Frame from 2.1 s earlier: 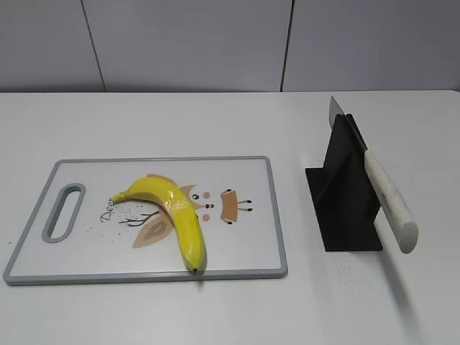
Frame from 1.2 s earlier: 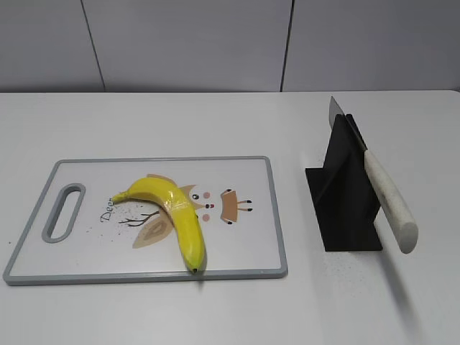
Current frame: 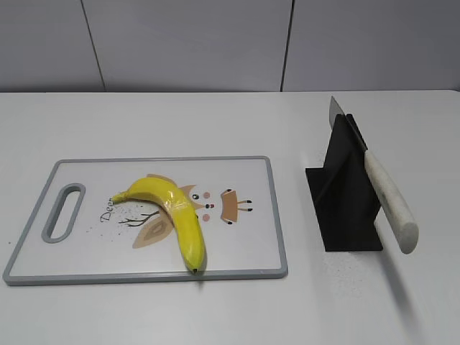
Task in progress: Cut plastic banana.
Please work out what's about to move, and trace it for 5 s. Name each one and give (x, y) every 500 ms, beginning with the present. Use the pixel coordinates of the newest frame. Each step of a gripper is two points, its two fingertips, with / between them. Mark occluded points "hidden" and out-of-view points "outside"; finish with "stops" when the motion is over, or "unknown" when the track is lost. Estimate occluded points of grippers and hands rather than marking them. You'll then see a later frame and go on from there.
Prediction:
white-handled knife: (373, 171) (373, 171) (373, 171) (373, 171) (373, 171) (373, 171) (375, 170) (368, 146) (357, 112) (345, 78) (282, 88)
robot's right gripper: outside outside outside (389, 183)/(439, 184) (368, 209)/(415, 210) (377, 219)/(398, 220) (378, 219)/(393, 220) (390, 181)/(405, 183) (397, 123)/(413, 124) (381, 114)/(392, 109) (330, 111)/(333, 102)

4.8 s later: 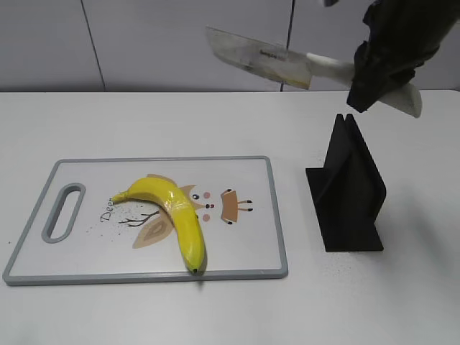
white-handled knife: (312, 71) (249, 106) (211, 122) (198, 123) (194, 153) (201, 187) (195, 149) (192, 126) (199, 121) (237, 91) (294, 50)
robot's left gripper: outside outside (79, 82)/(81, 128) (107, 121)/(108, 135) (118, 165)/(118, 166) (127, 214)/(127, 215) (117, 179)/(117, 179) (103, 137)/(103, 138) (108, 102)/(109, 146) (41, 51)/(72, 77) outside
robot's right gripper: (356, 105)/(363, 97) (313, 124)/(313, 115) (281, 132)/(278, 123) (275, 126)/(273, 117) (268, 165)/(266, 157) (266, 204)/(264, 196) (265, 170)/(264, 161) (269, 132)/(268, 122) (273, 130)/(272, 122) (281, 124)/(286, 117) (310, 74)/(322, 72)

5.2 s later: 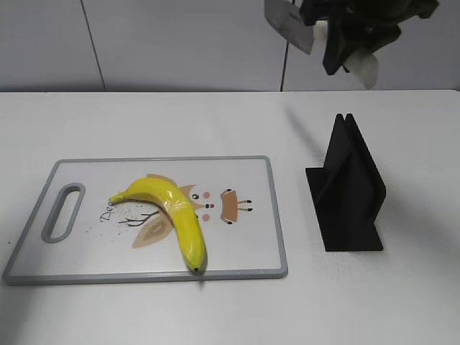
white-handled knife: (321, 40) (377, 91) (397, 124) (395, 130) (397, 138) (395, 142) (391, 150) (381, 168) (376, 178) stops
robot's right gripper: (335, 68)/(348, 67) (405, 117)/(421, 117) (404, 160)/(419, 161) (400, 160)/(415, 160) (400, 181)/(415, 181) (397, 172)/(412, 173) (391, 193)/(406, 194) (372, 204)/(402, 207) (381, 170)/(436, 166) outside outside

